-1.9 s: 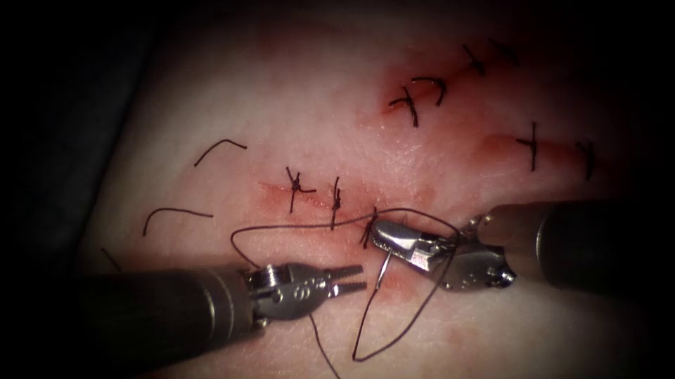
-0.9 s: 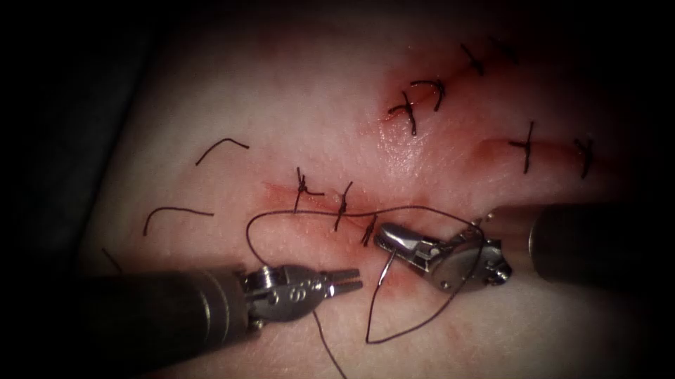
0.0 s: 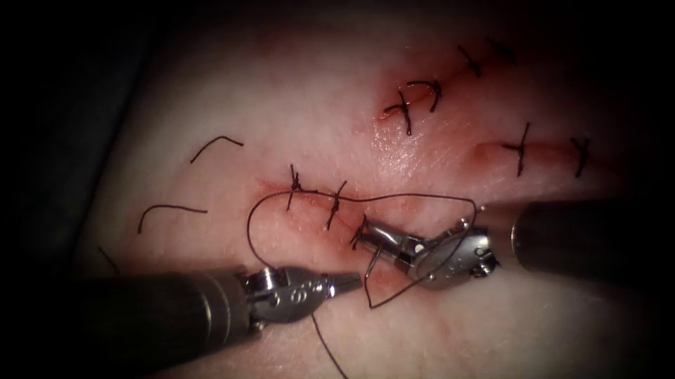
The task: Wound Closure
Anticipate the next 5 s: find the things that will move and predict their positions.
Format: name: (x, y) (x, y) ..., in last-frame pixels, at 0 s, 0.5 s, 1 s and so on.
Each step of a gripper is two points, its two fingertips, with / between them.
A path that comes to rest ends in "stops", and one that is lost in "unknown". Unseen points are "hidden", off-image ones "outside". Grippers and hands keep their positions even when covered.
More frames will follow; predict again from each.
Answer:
curved suture needle: (376, 256) (403, 254) (421, 237) (416, 218) (410, 201) (405, 186) (399, 184) (391, 203) (386, 218) (384, 229) (390, 227)
long black suture thread: (355, 246) (372, 244) (392, 234) (382, 217) (374, 199) (370, 177) (366, 167) (363, 173) (361, 179) (362, 183) (367, 183)
left gripper: (360, 276)/(361, 283) (359, 275)/(361, 283) (377, 271)/(379, 279) (378, 265)/(381, 274) (380, 263)/(382, 271) (380, 264)/(382, 273) stops
right gripper: (365, 223)/(360, 236) (393, 224)/(387, 238) (408, 207)/(401, 222) (400, 190)/(394, 206) (392, 171)/(387, 187) (387, 148)/(380, 162) (381, 143)/(374, 155) (375, 164)/(368, 175) (372, 177)/(363, 193) (374, 178)/(362, 207) (381, 170)/(370, 195)

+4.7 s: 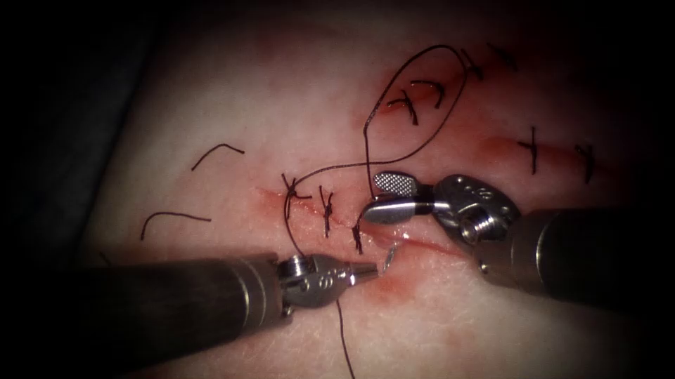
curved suture needle: (383, 234) (395, 222) (398, 226) (396, 240) (395, 248) (402, 237) (402, 236) (399, 254) (384, 283) (399, 189) (406, 120)
long black suture thread: (363, 185) (370, 182) (372, 183) (370, 185) (369, 187) (375, 183) (373, 180) (378, 189) (383, 205) (376, 216) (368, 208)
left gripper: (377, 266)/(378, 276) (377, 268)/(378, 277) (377, 266)/(378, 276) (375, 261)/(377, 275) (378, 257)/(377, 279) (397, 252)/(386, 304) (413, 251)/(407, 280) (419, 260)/(416, 276) (403, 296)/(399, 312) (408, 231)/(404, 254) (417, 164)/(413, 189)
right gripper: (374, 179)/(362, 213) (386, 165)/(376, 183) (389, 167)/(378, 187) (387, 181)/(372, 212) (394, 185)/(378, 223) (441, 146)/(434, 180) (448, 151)/(443, 184) (446, 167)/(440, 199) (441, 180)/(434, 211) (444, 207)/(437, 241) (447, 217)/(440, 249)

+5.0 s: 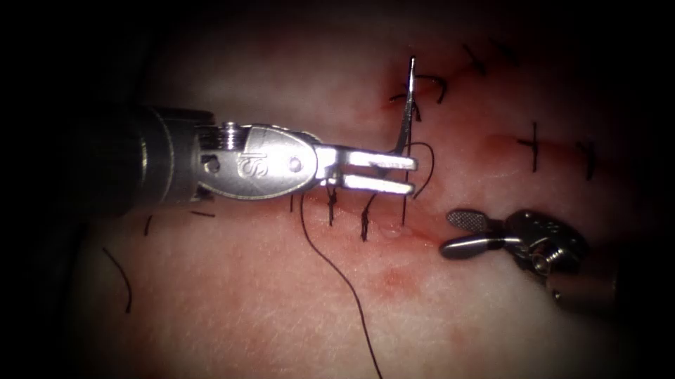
curved suture needle: (406, 120) (420, 196) (417, 202) (419, 206) (423, 211) (427, 217) (440, 221) (436, 232) (432, 231) (426, 221) (417, 211)
long black suture thread: (368, 208) (367, 214) (365, 214) (365, 214) (365, 213) (366, 212) (370, 212) (369, 215) (364, 215) (359, 215) (354, 217)
left gripper: (417, 164)/(413, 189) (425, 252)/(422, 271) (425, 257)/(424, 275) (431, 258)/(429, 275) (421, 241)/(422, 294) (407, 221)/(410, 318) (391, 253)/(390, 262) (402, 239)/(399, 247) (398, 230)/(395, 237) (388, 225)/(383, 233) (390, 229)/(380, 240)
right gripper: (447, 217)/(440, 249) (454, 194)/(449, 218) (433, 186)/(428, 204) (408, 187)/(401, 204) (404, 189)/(398, 202) (406, 191)/(402, 199) (420, 182)/(416, 192) (416, 189)/(413, 200) (414, 184)/(410, 197) (414, 171)/(408, 187) (414, 159)/(405, 175)

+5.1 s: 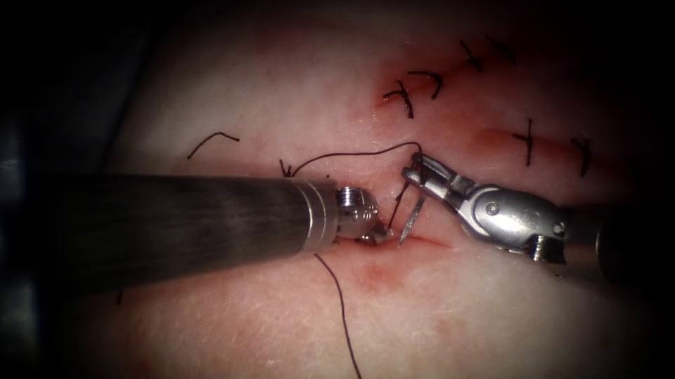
curved suture needle: (416, 208) (401, 212) (395, 221) (393, 224) (400, 215) (403, 207) (405, 203) (408, 210) (410, 213) (410, 214) (416, 215)
left gripper: (390, 230)/(380, 241) (383, 230)/(372, 247) (380, 228)/(370, 249) (380, 223)/(370, 252) (369, 252)/(368, 275) (375, 272)/(376, 286) (384, 283)/(385, 291) (385, 282)/(385, 290) (385, 282)/(385, 289) (378, 285)/(378, 293) (378, 290)/(378, 297)
right gripper: (415, 157)/(405, 173) (392, 168)/(382, 185) (384, 187)/(374, 203) (381, 194)/(373, 210) (384, 189)/(376, 205) (390, 173)/(382, 187) (394, 163)/(386, 176) (392, 177)/(386, 191) (398, 172)/(393, 186) (397, 170)/(392, 182) (404, 171)/(398, 183)

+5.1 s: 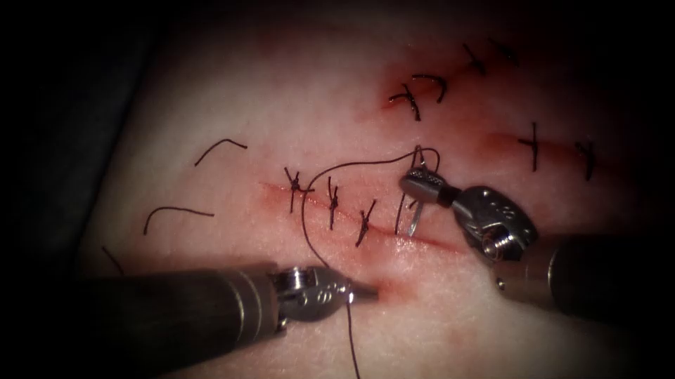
curved suture needle: (417, 215) (416, 216) (412, 221) (403, 231) (389, 245) (374, 264) (364, 280) (397, 251) (412, 238) (416, 235) (418, 235)
long black suture thread: (364, 219) (365, 219) (364, 222) (358, 226) (351, 228) (348, 231) (346, 232) (357, 225) (358, 221) stops
left gripper: (378, 291)/(378, 298) (383, 295)/(383, 302) (378, 295)/(378, 303) (371, 298)/(371, 305) (362, 302)/(362, 308) (355, 300)/(355, 307) (352, 298)/(351, 305) (345, 265)/(343, 292) (372, 255)/(362, 294) (397, 258)/(385, 286) (404, 260)/(393, 285)
right gripper: (405, 172)/(400, 183) (409, 166)/(403, 178) (406, 175)/(401, 185) (398, 189)/(392, 199) (381, 204)/(375, 214) (365, 223)/(358, 232) (352, 234)/(339, 252) (389, 207)/(370, 229) (410, 196)/(397, 216) stops

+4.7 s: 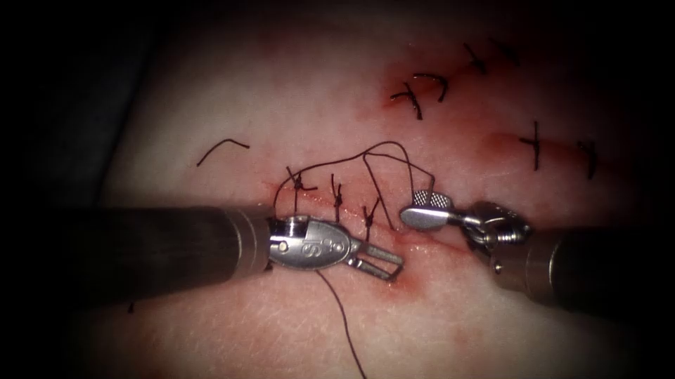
curved suture needle: (417, 235) (419, 235) (418, 236) (419, 242) (404, 255) (383, 262) (360, 298) (350, 309) (316, 274) (276, 226) (266, 234)
long black suture thread: (353, 220) (355, 220) (362, 221) (361, 223) (352, 226) (352, 227) (351, 235) (350, 236) (347, 236) (342, 235) (340, 236)
left gripper: (403, 261)/(393, 279) (405, 260)/(392, 288) (418, 270)/(408, 290) (415, 267)/(405, 287) (409, 272)/(402, 289) (405, 275)/(398, 291) (378, 300)/(371, 313) (335, 342)/(321, 360) (296, 339)/(287, 364) (256, 301)/(252, 331) (247, 310)/(244, 339)
right gripper: (412, 197)/(400, 216) (415, 198)/(402, 218) (417, 200)/(405, 219) (424, 205)/(413, 229) (433, 211)/(425, 241) (442, 211)/(436, 243) (436, 211)/(428, 242) (453, 204)/(437, 247) (447, 209)/(425, 262) (396, 233)/(374, 286) (382, 228)/(359, 282)

